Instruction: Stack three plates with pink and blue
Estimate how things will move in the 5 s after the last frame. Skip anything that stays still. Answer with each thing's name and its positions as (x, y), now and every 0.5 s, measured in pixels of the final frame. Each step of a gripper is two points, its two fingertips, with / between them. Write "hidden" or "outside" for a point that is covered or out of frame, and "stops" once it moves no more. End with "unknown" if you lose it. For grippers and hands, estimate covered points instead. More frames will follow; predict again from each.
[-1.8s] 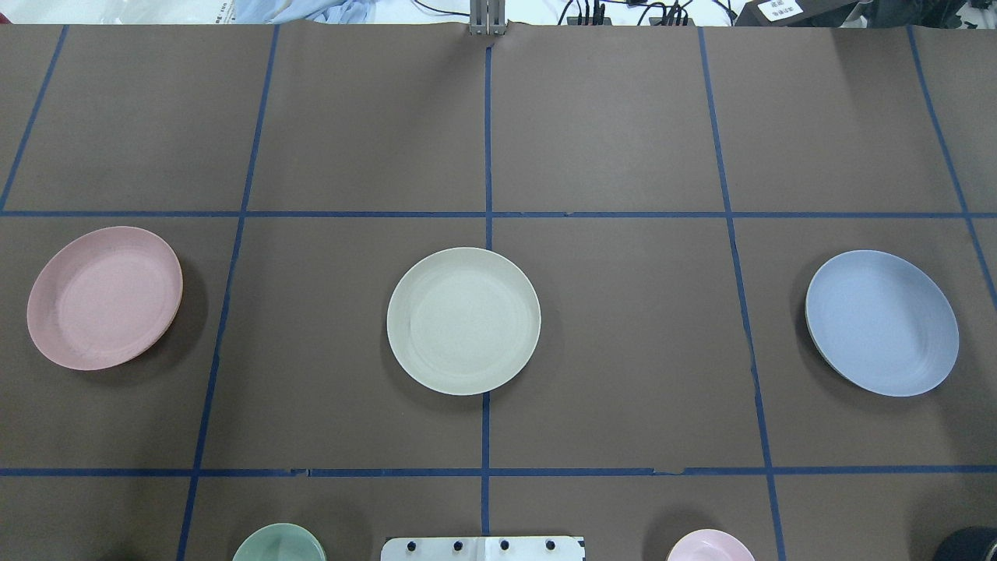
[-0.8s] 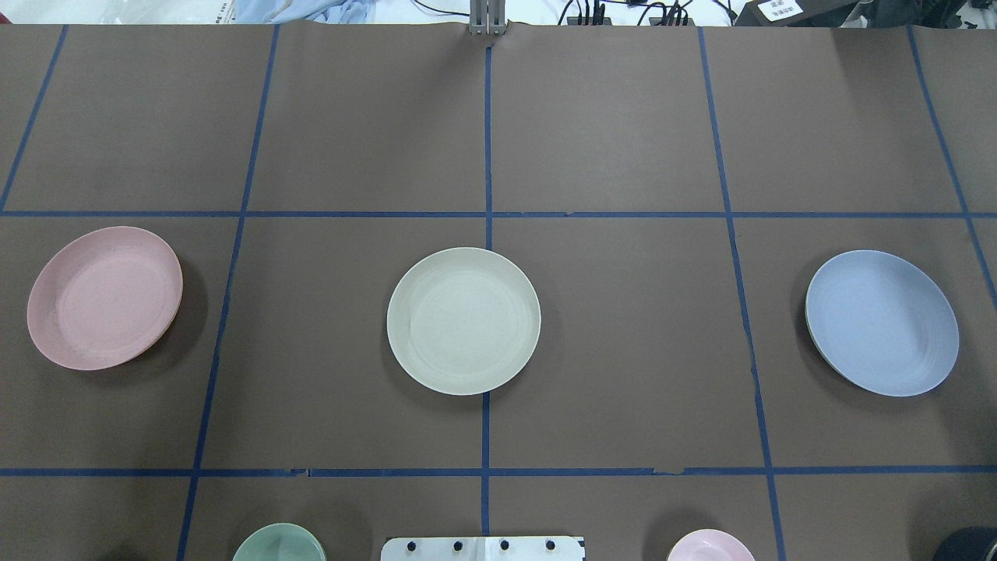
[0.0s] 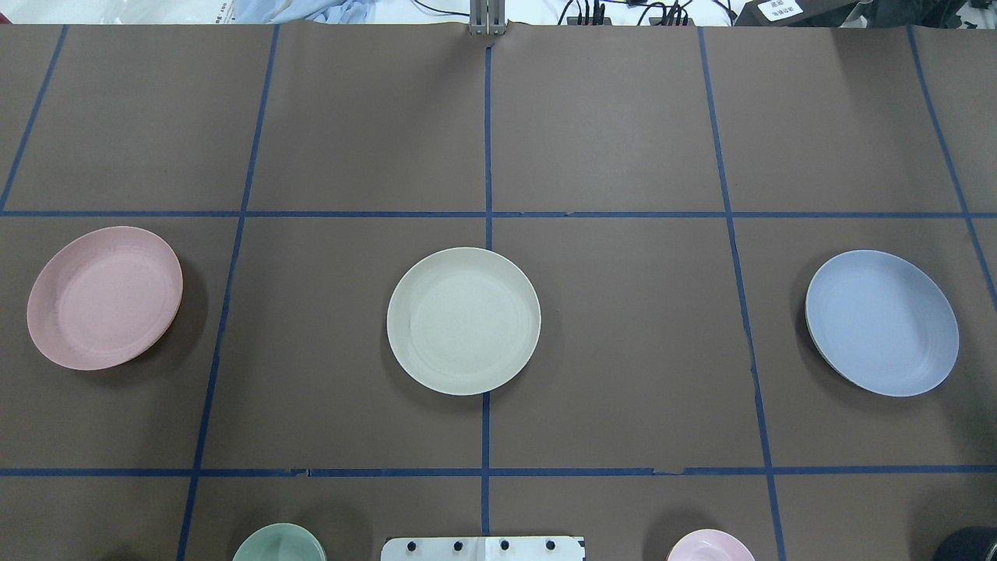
pink plate: (104, 298) (104, 298) (104, 298) (105, 298) (124, 292) (179, 277) (233, 262) (335, 262) (453, 291) (463, 311) (463, 316)
robot's left gripper: outside outside (5, 253)/(54, 262) (28, 276)/(69, 282) (58, 275)/(63, 276) (80, 275)/(82, 275) (136, 244)/(138, 245) (277, 247)/(279, 247) (382, 287)/(384, 286) (387, 299)/(393, 298) (339, 277)/(382, 282)

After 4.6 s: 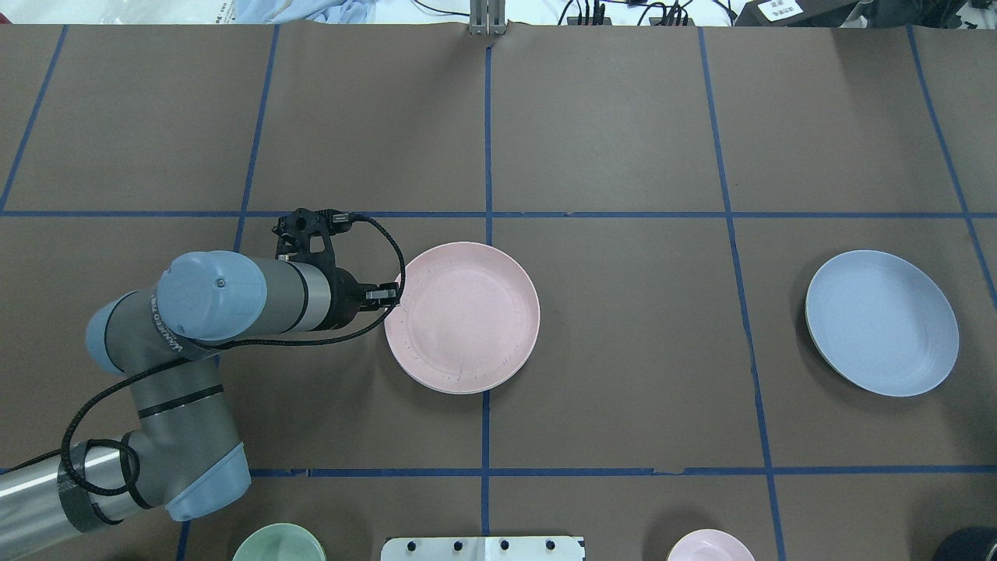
blue plate: (882, 323) (882, 323) (882, 323) (882, 323) (882, 323) (882, 323) (878, 323) (852, 314) (783, 280) (714, 246) (583, 269)
robot's left gripper: (381, 299)/(396, 297) (296, 259)/(347, 271) (107, 207)/(159, 242) (20, 189)/(73, 231) stops
robot's right gripper: outside outside (963, 270)/outside (936, 302)/(992, 294) (927, 310)/(973, 305) (924, 318)/(963, 313) (937, 318)/(945, 317) (922, 302)/(925, 302) (876, 273)/(878, 273) (744, 236)/(747, 236) (607, 266)/(610, 266)

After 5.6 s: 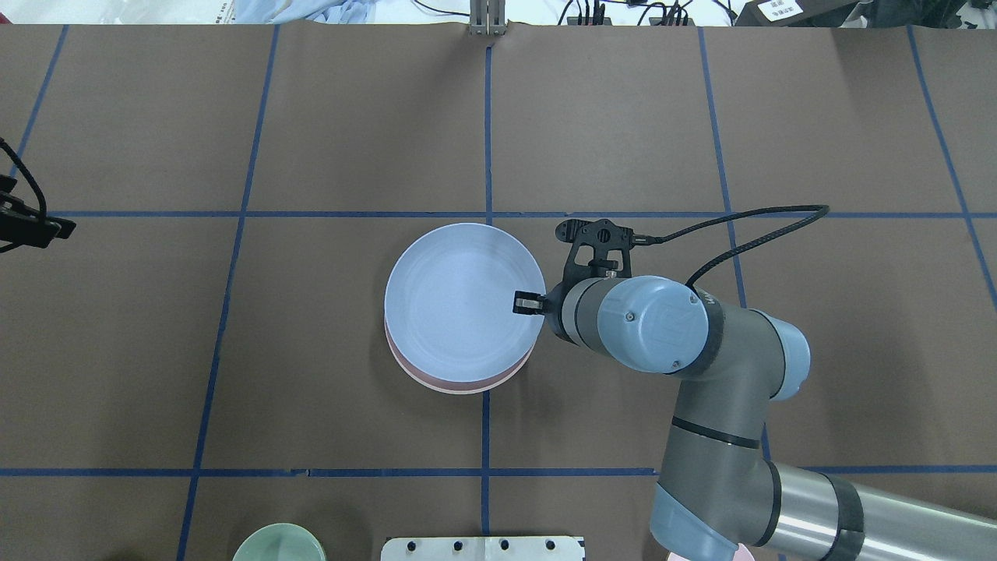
robot's left gripper: (16, 190)/(69, 230) (17, 191)/(70, 231) (12, 195)/(65, 233) outside/(8, 228) outside outside outside outside outside outside outside
robot's right gripper: (538, 303)/(541, 303) (522, 306)/(541, 308) (546, 254)/(604, 259) (708, 187)/(770, 178) (944, 201)/outside outside outside stops

